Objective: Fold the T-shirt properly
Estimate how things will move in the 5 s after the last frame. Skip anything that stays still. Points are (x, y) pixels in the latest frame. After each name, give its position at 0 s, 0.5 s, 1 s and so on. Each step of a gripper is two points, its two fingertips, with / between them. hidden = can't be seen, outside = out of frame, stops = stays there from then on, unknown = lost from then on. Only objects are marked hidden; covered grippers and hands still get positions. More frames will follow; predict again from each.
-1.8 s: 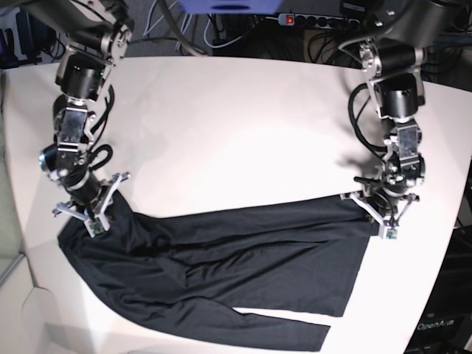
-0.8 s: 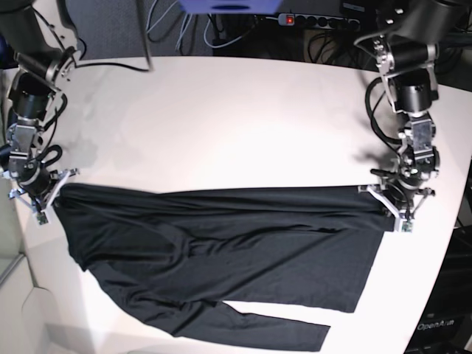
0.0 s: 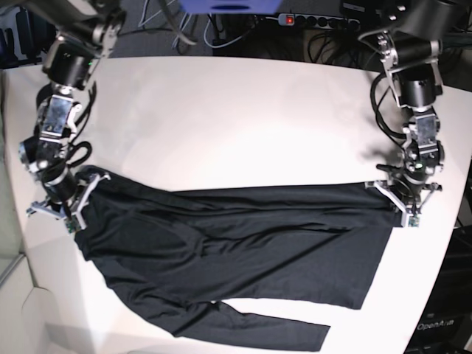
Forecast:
black long-sleeved T-shirt: (229, 249) (229, 249) (227, 247) (221, 229) (218, 211) (214, 193) (211, 182) stops
robot's left gripper: (392, 202)/(392, 202) (392, 202)/(392, 202) (393, 198)/(393, 198) (391, 176)/(391, 176) (391, 151)/(391, 151) (392, 130)/(392, 130) (384, 129)/(384, 129) (391, 127)/(391, 127) (398, 131)/(398, 131) (405, 154)/(405, 154) (401, 161)/(401, 161)
robot's right gripper: (88, 224)/(87, 225) (107, 204)/(106, 204) (92, 189)/(91, 190) (81, 163)/(80, 164) (72, 143)/(71, 143) (70, 114)/(69, 114) (64, 103)/(63, 102) (49, 114)/(48, 114) (42, 140)/(41, 140) (43, 192)/(42, 192) (81, 222)/(72, 224)

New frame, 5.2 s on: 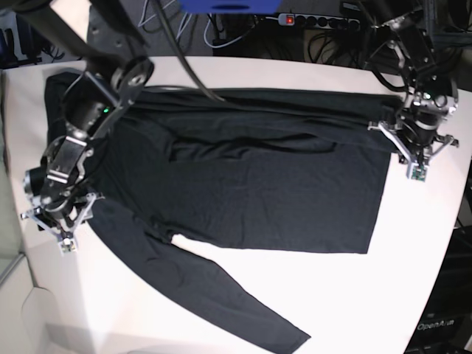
robot's left gripper: (403, 160)/(403, 160) (407, 164)/(407, 164) (407, 170)/(407, 170) (407, 170)/(407, 170) (410, 180)/(410, 180) (408, 202)/(408, 202) (400, 230)/(379, 229) (383, 238)/(364, 242) (369, 246)/(350, 250) (375, 244)/(356, 250) (365, 240)/(345, 243)
robot's right gripper: (85, 221)/(65, 226) (97, 214)/(76, 215) (101, 211)/(81, 211) (103, 210)/(90, 209) (91, 208)/(89, 208) (88, 214)/(87, 214) (92, 215)/(91, 215) (99, 209)/(98, 210) stops

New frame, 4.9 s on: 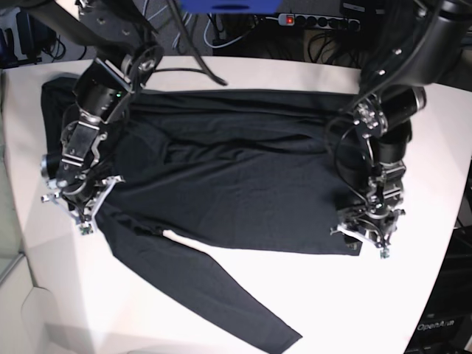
black long-sleeved T-shirt: (209, 183) (210, 182) (208, 182) (208, 179) (207, 173) (205, 168) (204, 162) (201, 156) (199, 151) stops
robot's left gripper: (367, 241)/(348, 245) (361, 236)/(360, 236) (362, 234)/(361, 235) (369, 226)/(367, 227) (361, 210)/(360, 211) (372, 194)/(371, 194) (385, 183)/(383, 183) (391, 174)/(390, 174) (409, 170)/(407, 170) (405, 151)/(404, 150) (397, 135)/(395, 135)
robot's right gripper: (98, 206)/(97, 206) (98, 206)/(97, 206) (86, 214)/(85, 214) (83, 197)/(81, 197) (86, 188)/(84, 189) (89, 189)/(87, 190) (81, 173)/(79, 174) (81, 151)/(79, 151) (62, 147)/(60, 148) (65, 134)/(64, 135) (69, 123)/(67, 123)

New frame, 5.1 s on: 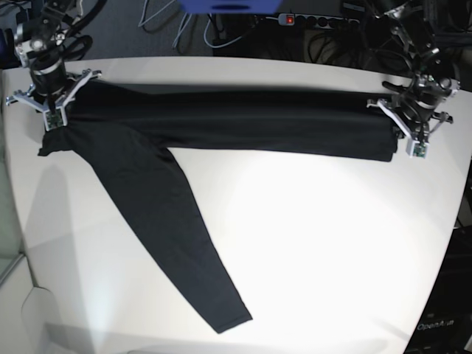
robot's left gripper: (397, 135)/(395, 135) (398, 135)/(394, 134) (405, 136)/(388, 134) (413, 136)/(396, 134) (418, 133)/(401, 131) (425, 128)/(409, 128) stops
robot's right gripper: (69, 123)/(67, 123) (70, 119)/(54, 122) (50, 119)/(32, 123) (40, 140)/(23, 142) (69, 201)/(51, 205) (101, 201)/(82, 207) (143, 232)/(119, 239) (158, 240)/(136, 246) (159, 234)/(138, 239) (154, 235)/(153, 235) (147, 237)/(146, 237)

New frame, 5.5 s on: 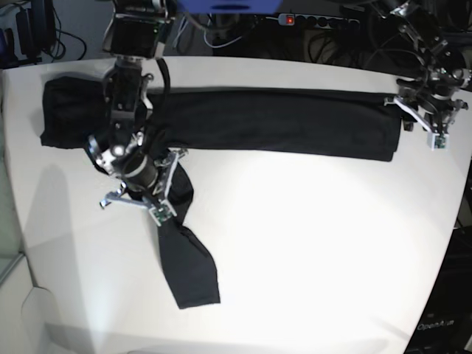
black long-sleeved T-shirt: (207, 139) (211, 133) (215, 132) stops
robot's left gripper: (423, 127)/(407, 127) (424, 128)/(407, 128) (424, 128)/(407, 128) (423, 128)/(407, 128) (423, 129)/(407, 128) (423, 129)/(407, 128) (414, 154)/(397, 152) (409, 167)/(392, 165) (382, 191)/(364, 187) (261, 247)/(245, 234) (196, 232)/(180, 221)
robot's right gripper: (164, 202)/(163, 202) (220, 156)/(219, 157) (263, 120)/(262, 121) (263, 111)/(262, 112) (267, 108)/(265, 111) (250, 106)/(235, 129) (146, 126)/(128, 145) (142, 131)/(124, 149) (109, 143)/(89, 159) (5, 143)/outside (0, 128)/outside

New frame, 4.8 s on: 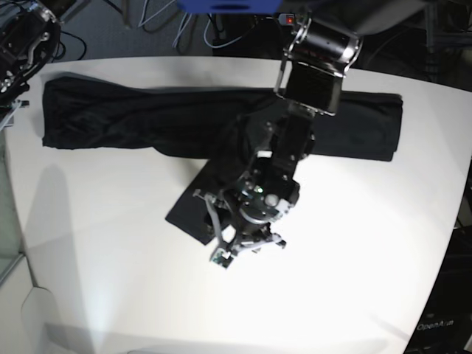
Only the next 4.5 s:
robot's left gripper: (231, 242)/(214, 231) (199, 224)/(180, 213) (205, 234)/(185, 224) (187, 231)/(168, 220) (196, 229)/(177, 218) (184, 221)/(166, 209) (194, 218)/(176, 206) (194, 218)/(182, 210) (170, 211)/(169, 210) (190, 223)/(188, 223)
robot's right gripper: outside (3, 126)/outside (3, 125)/outside (3, 125)/outside (13, 128)/outside (13, 128)/outside (13, 128)/outside (16, 131)/outside (16, 131)/outside (18, 135)/outside

